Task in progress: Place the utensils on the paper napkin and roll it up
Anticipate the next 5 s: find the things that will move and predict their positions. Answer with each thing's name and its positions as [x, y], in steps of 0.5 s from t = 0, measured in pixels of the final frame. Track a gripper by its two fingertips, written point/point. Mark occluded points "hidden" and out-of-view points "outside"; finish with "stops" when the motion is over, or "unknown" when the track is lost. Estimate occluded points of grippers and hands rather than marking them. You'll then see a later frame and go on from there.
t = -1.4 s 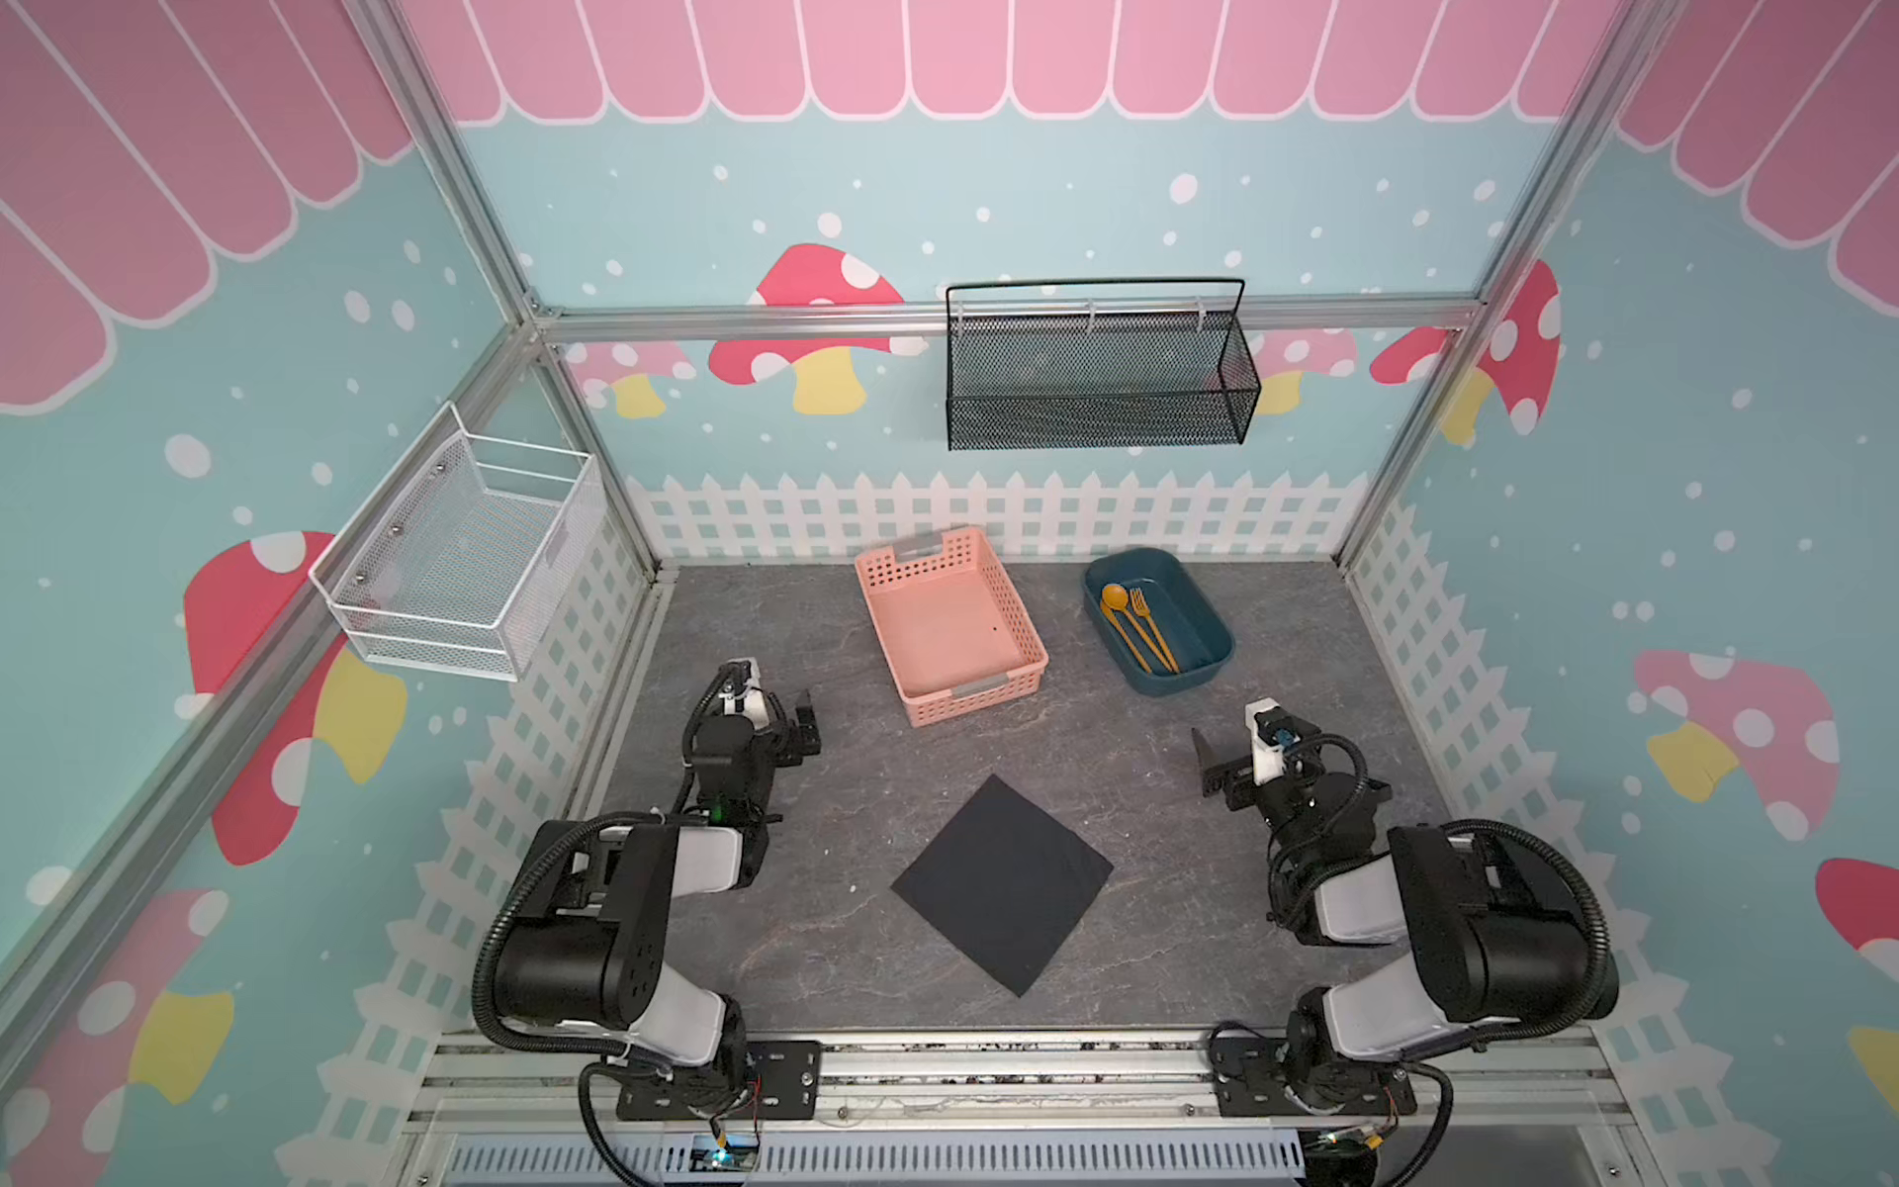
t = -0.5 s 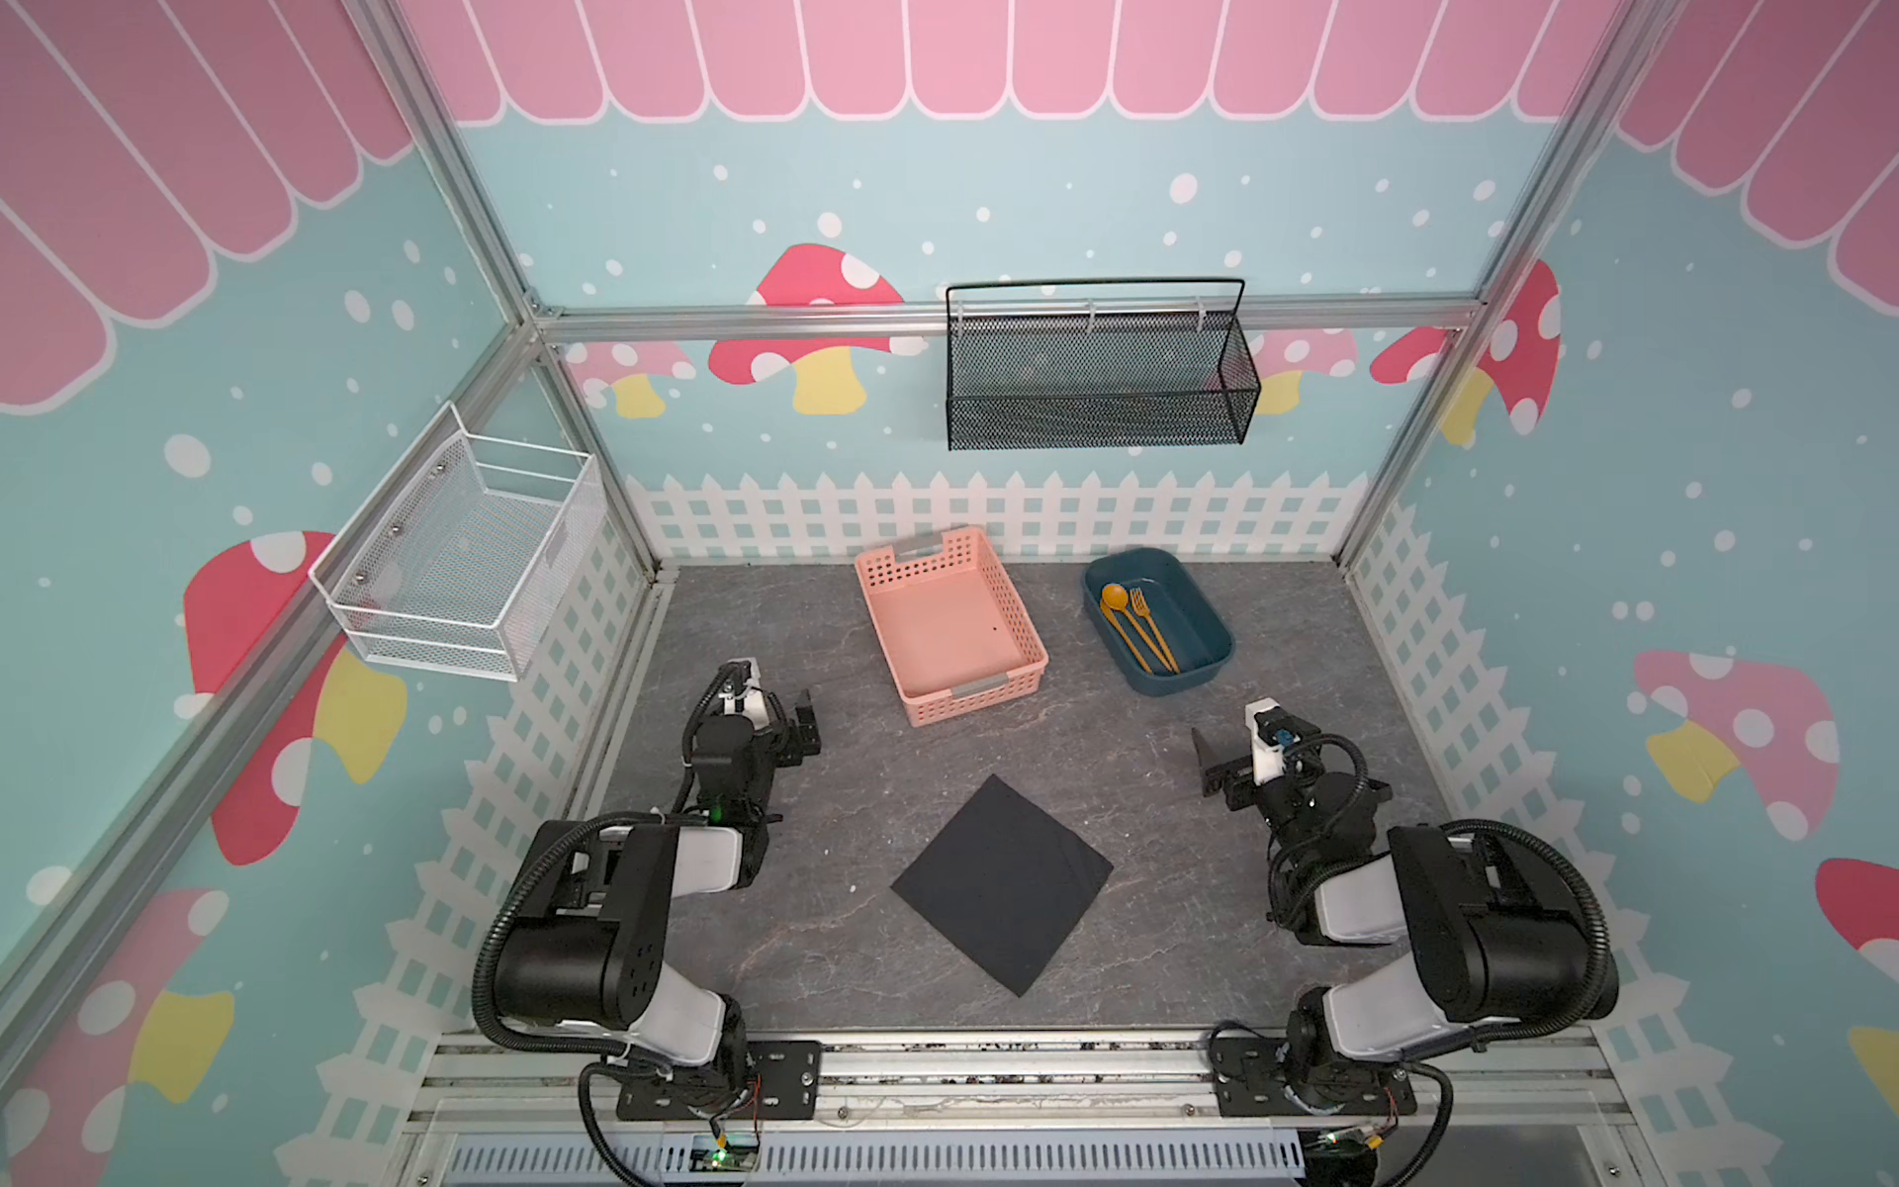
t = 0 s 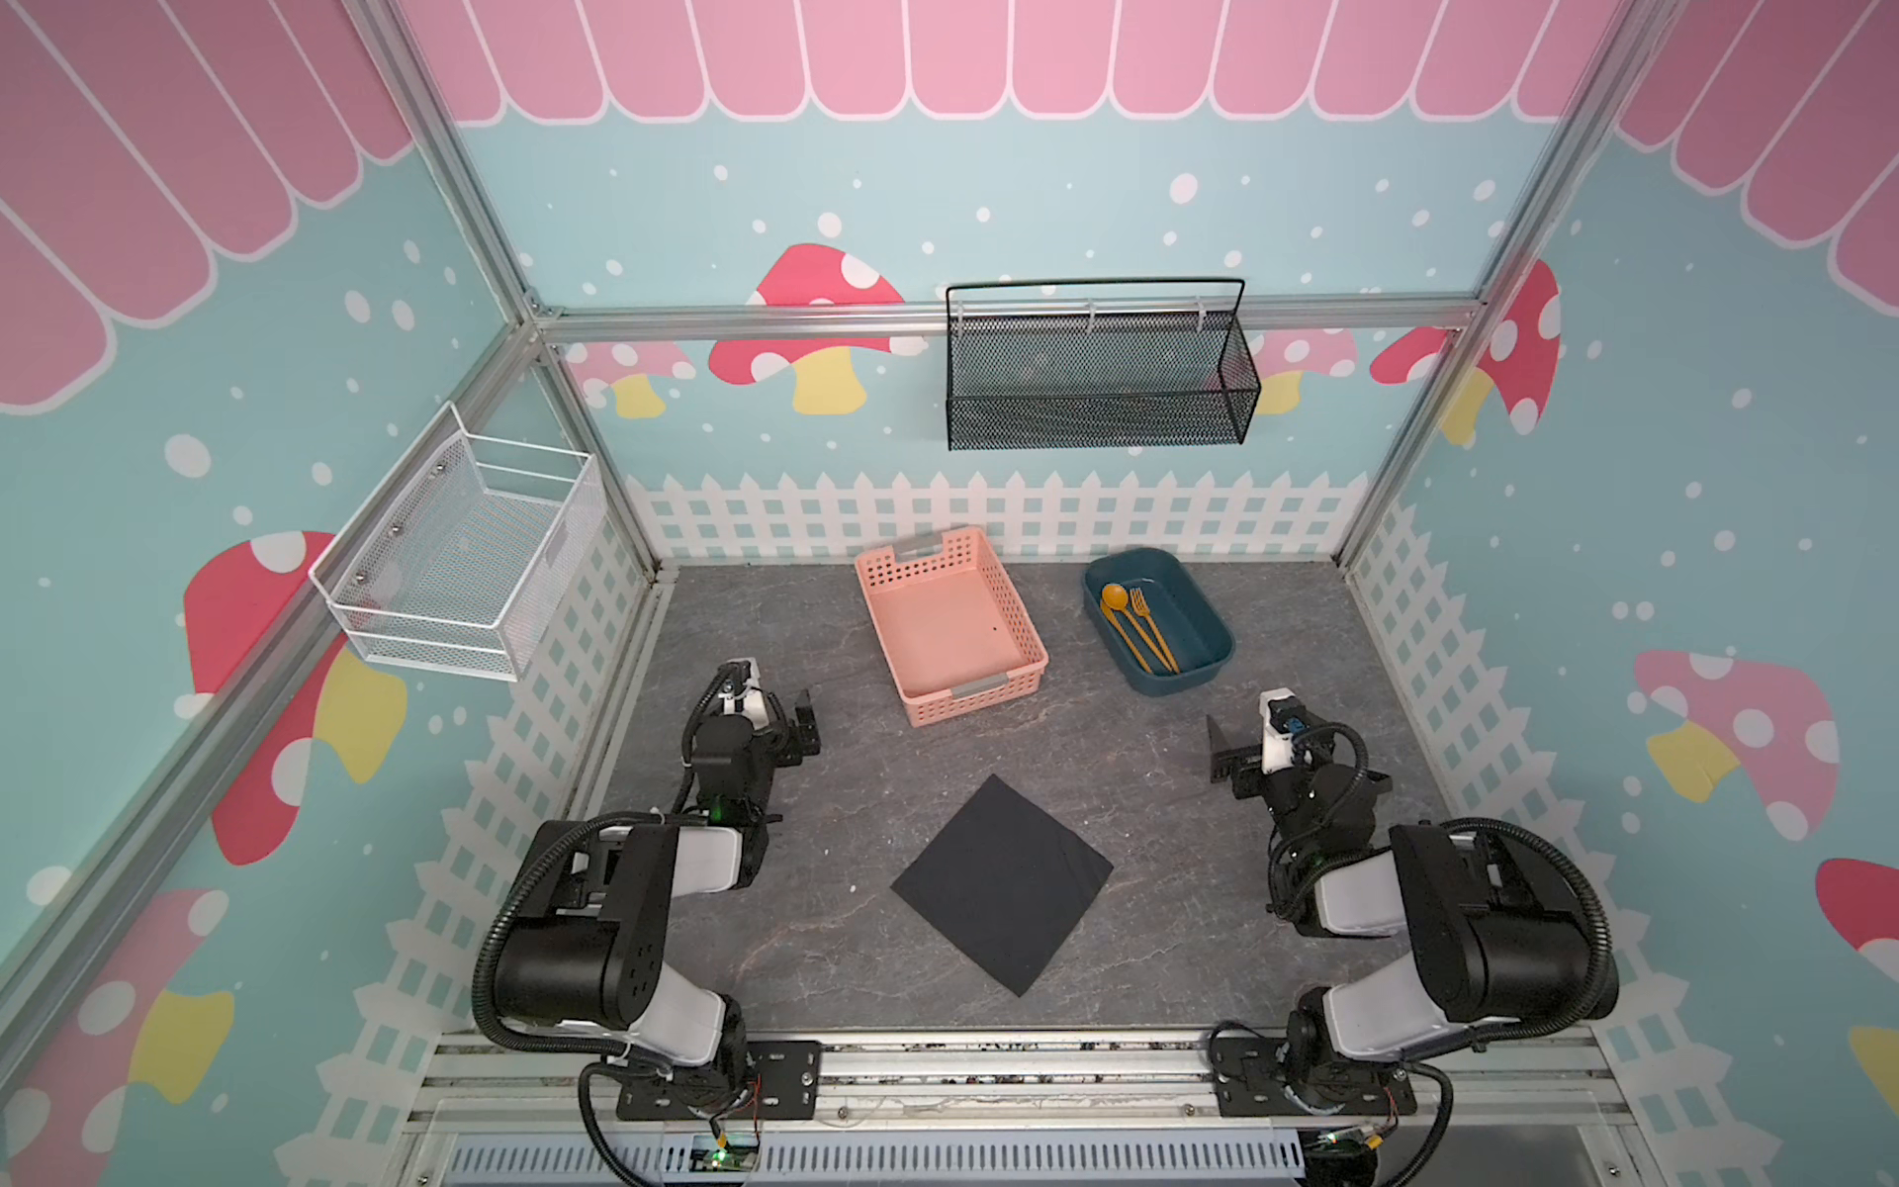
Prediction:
robot's left gripper: [733, 700]/[804, 694] [728, 701]/[801, 694] [762, 645]/[828, 638] [862, 672]/[917, 672] [853, 698]/[908, 698] [819, 692]/[875, 690] [825, 677]/[881, 675] [842, 682]/[900, 679] [803, 650]/[864, 648] [804, 680]/[864, 682] [798, 677]/[859, 677]
robot's right gripper: [1212, 717]/[1286, 704] [1222, 715]/[1297, 707] [1229, 651]/[1291, 645] [1165, 636]/[1206, 633] [1112, 656]/[1147, 652] [1086, 673]/[1119, 670] [1061, 676]/[1090, 679] [1065, 660]/[1093, 663] [1076, 743]/[1104, 746] [1049, 859]/[1075, 863] [1048, 878]/[1078, 882]

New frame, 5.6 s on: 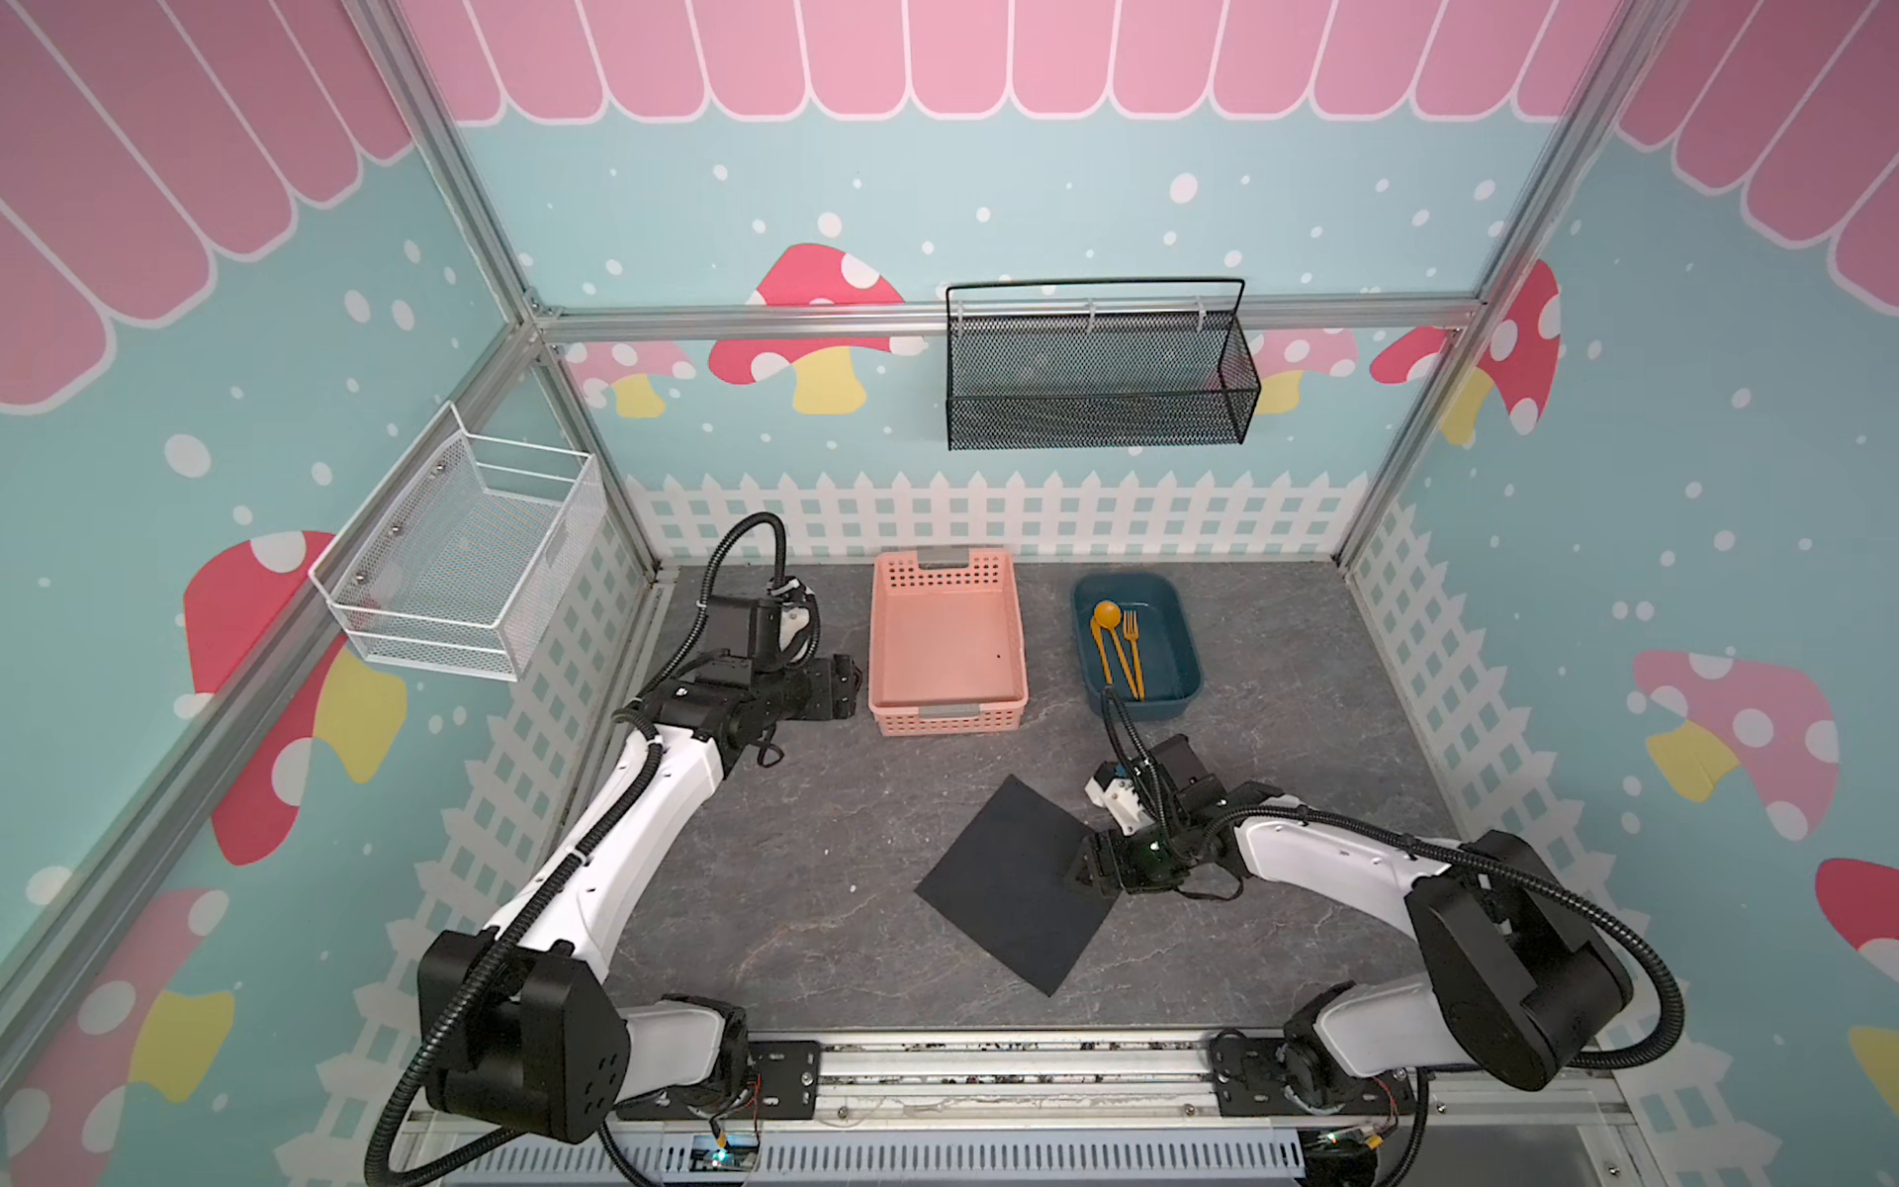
robot's right gripper: [1069, 884]/[1106, 882] [1095, 894]/[1135, 895] [1075, 846]/[1113, 849] [1026, 808]/[1057, 814] [1018, 805]/[1048, 810] [1020, 791]/[1052, 794] [1031, 700]/[1063, 702] [1096, 645]/[1117, 645] [1113, 631]/[1123, 630] stops

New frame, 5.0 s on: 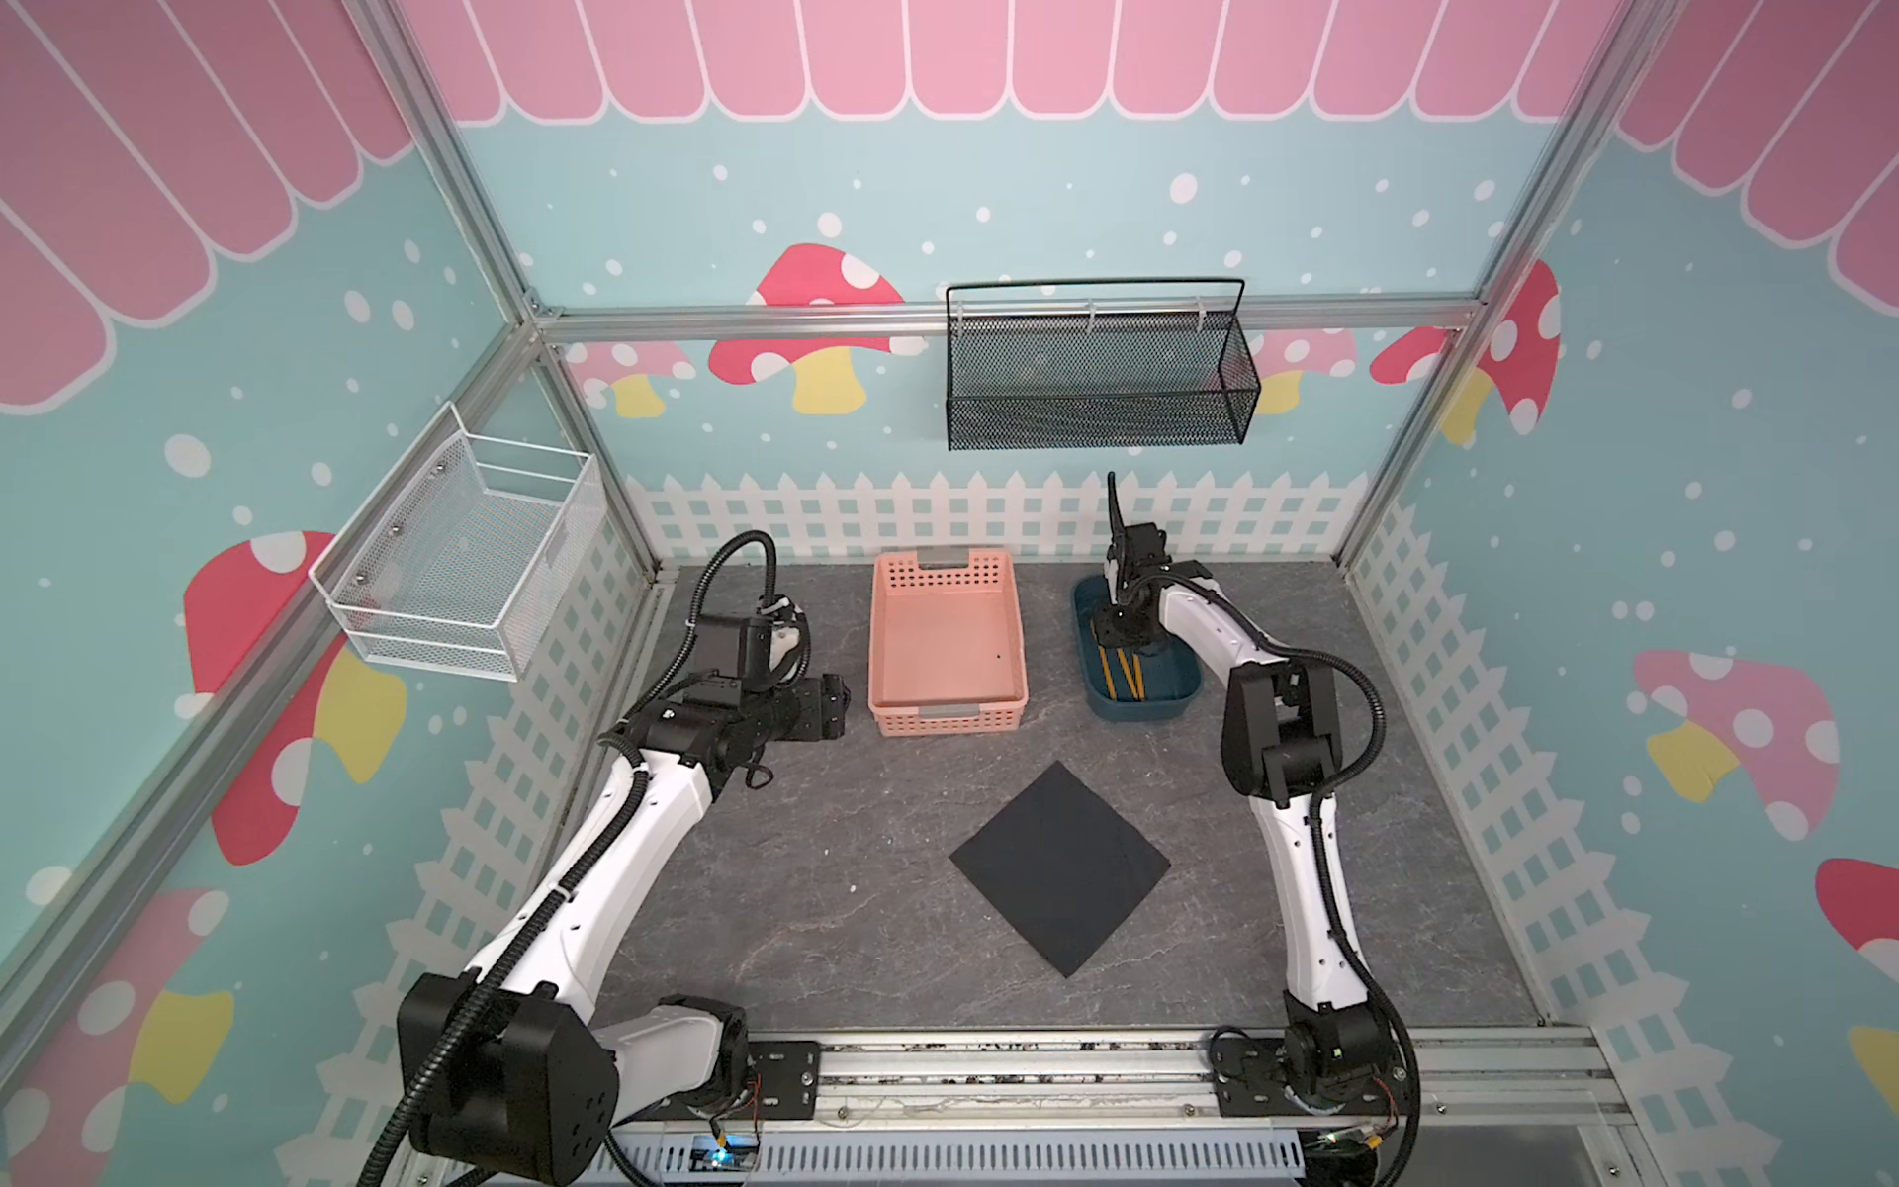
orange spoon: [1119, 641] [1119, 641] [1122, 642] [1128, 649] [1128, 660] [1112, 723] [1085, 786] [1060, 825] [1043, 847] stops
robot's right gripper: [1109, 634]/[1119, 634] [1110, 634]/[1116, 634] [1113, 636]/[1116, 636] [1119, 617]/[1123, 617] [1123, 629]/[1128, 629] [1105, 703]/[1109, 703] [1061, 801]/[1066, 802] [1048, 827]/[1052, 828] [1041, 836]/[1045, 837] stops

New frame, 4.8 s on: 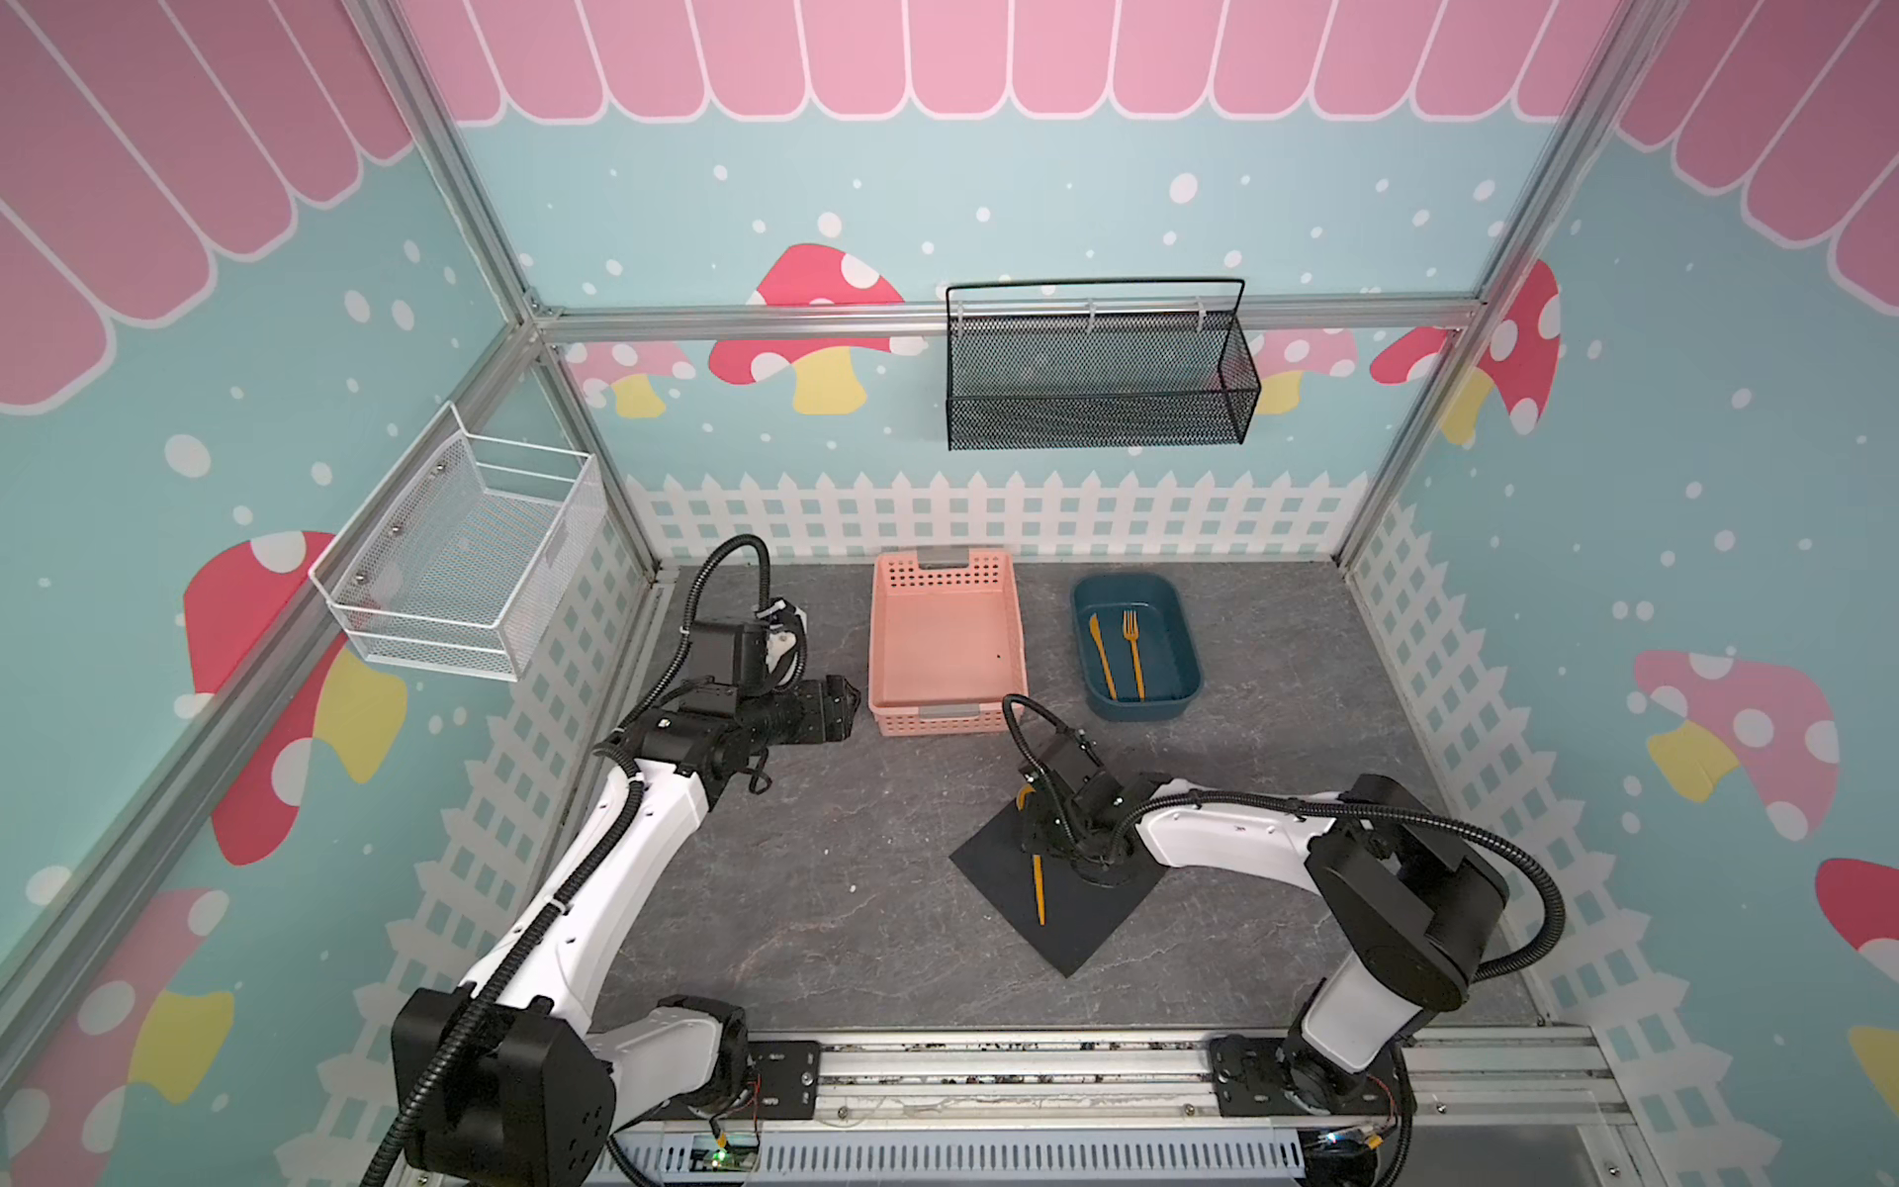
robot's right gripper: [1031, 830]/[1035, 830] [1030, 825]/[1034, 825] [1029, 825]/[1033, 826] [1022, 823]/[1037, 825] [1023, 813]/[1042, 816] [1024, 761]/[1044, 764] [1085, 684]/[1104, 687] [1115, 651]/[1132, 653] [1125, 638]/[1140, 639] stops

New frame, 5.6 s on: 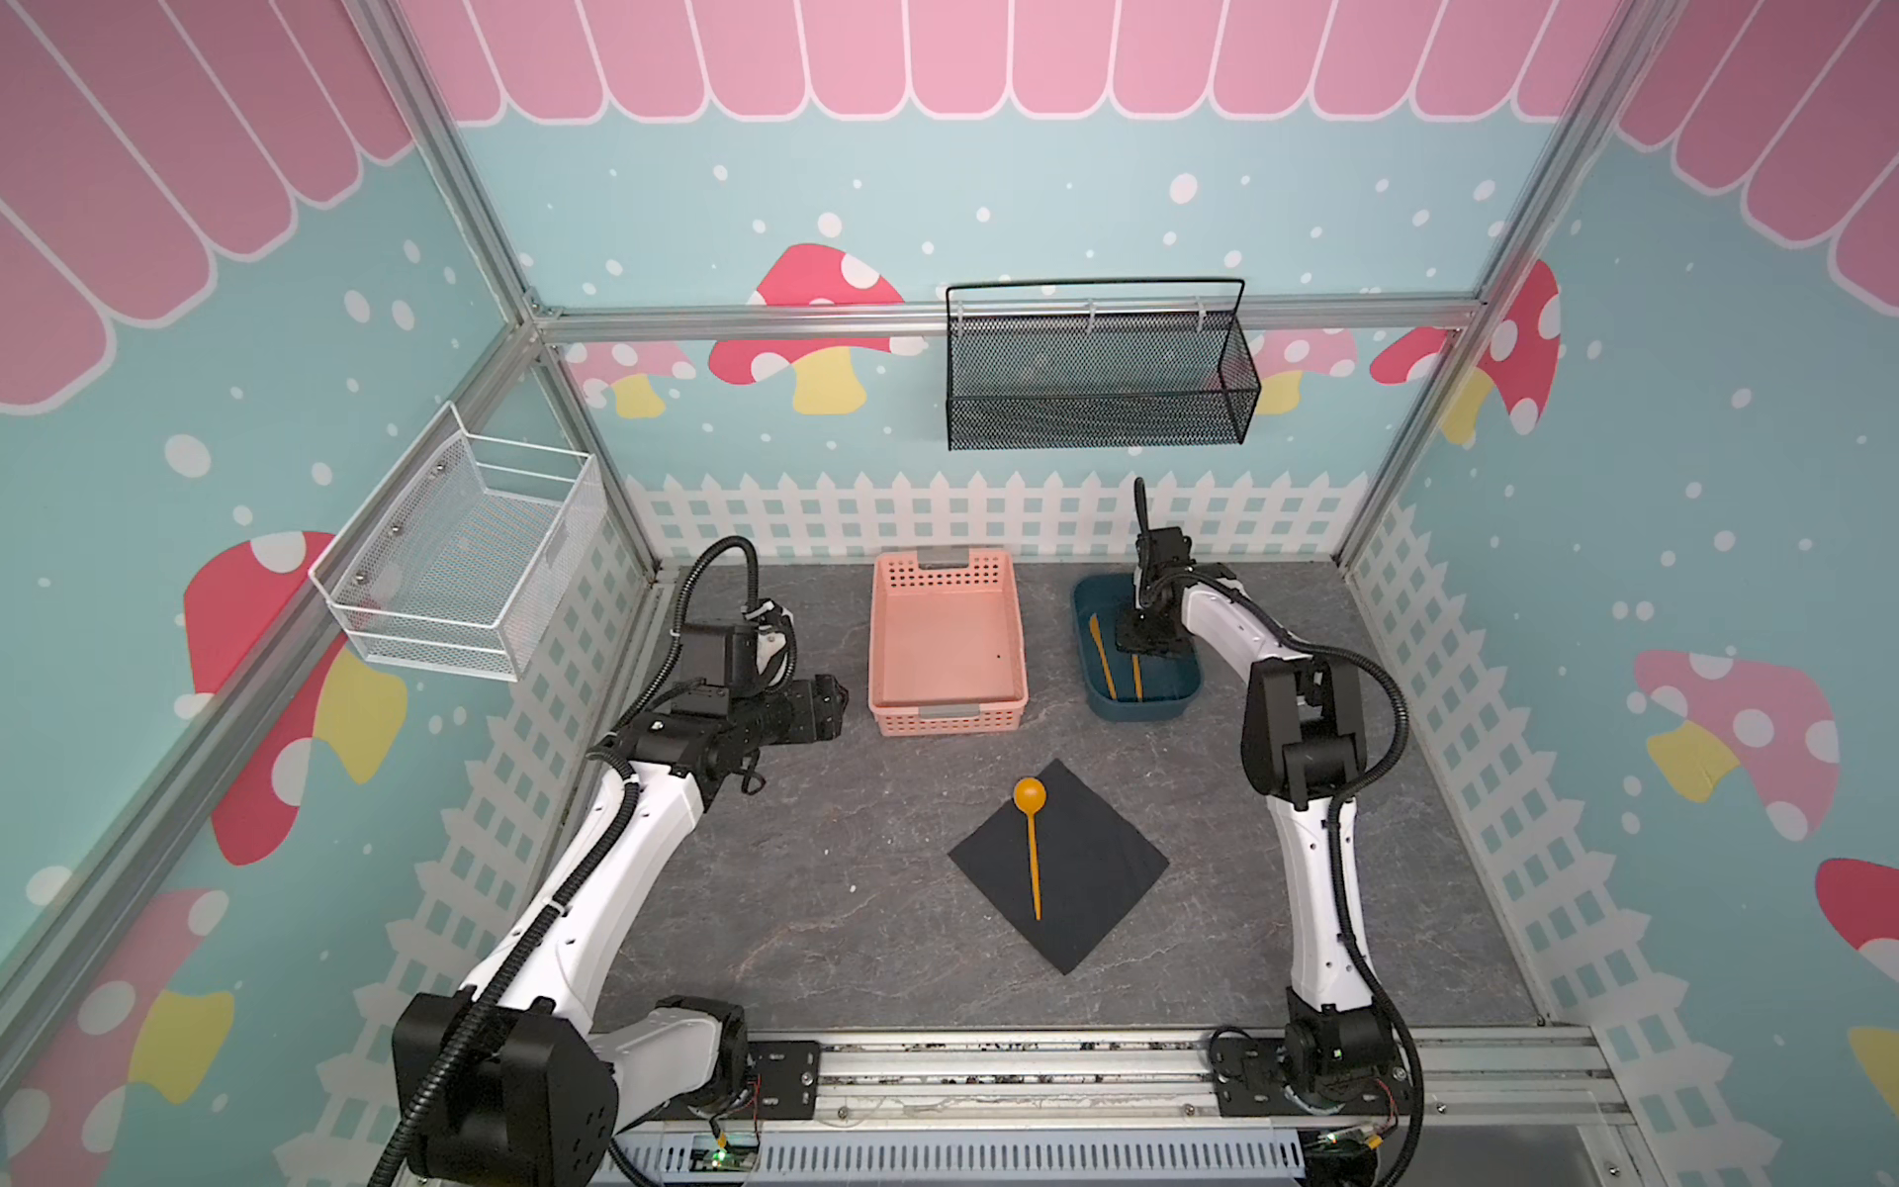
orange fork: [1136, 650] [1138, 646] [1139, 644] [1148, 662] [1149, 709] [1119, 788] [1088, 834] [1076, 839] stops
robot's right gripper: [1131, 644]/[1136, 645] [1132, 628]/[1135, 628] [1134, 623]/[1137, 623] [1143, 650]/[1146, 651] [1150, 674]/[1154, 675] [1108, 763]/[1111, 764] [1074, 814]/[1077, 814] [1061, 812]/[1065, 813] stops

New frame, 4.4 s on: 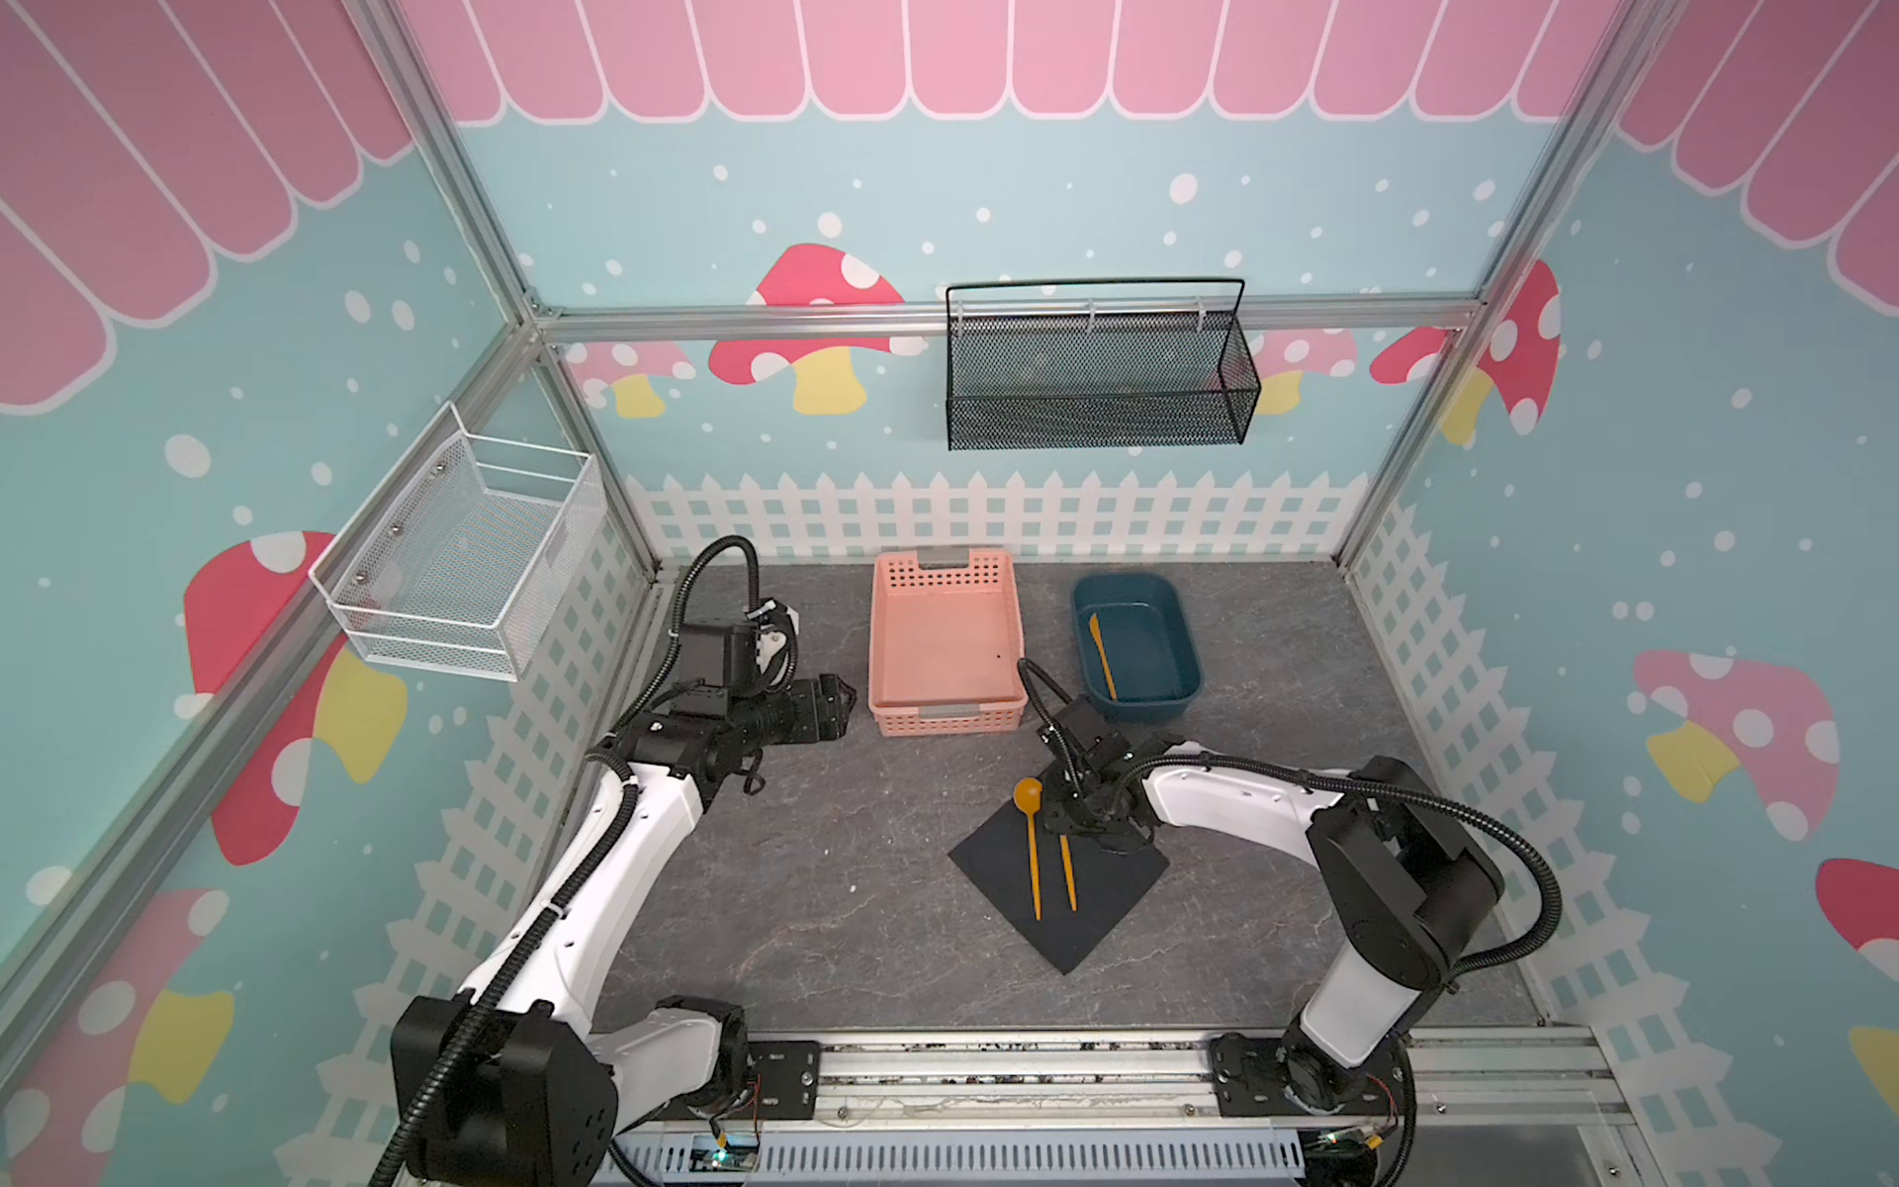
robot's right gripper: [1057, 816]/[1060, 816] [1055, 818]/[1059, 819] [1052, 817]/[1055, 817] [1049, 819]/[1053, 820] [1045, 821]/[1057, 822] [1045, 823]/[1059, 824] [1046, 827]/[1057, 828] [1048, 828]/[1055, 828] [1047, 827]/[1057, 828] [1047, 813]/[1062, 814] [1053, 752]/[1068, 753]

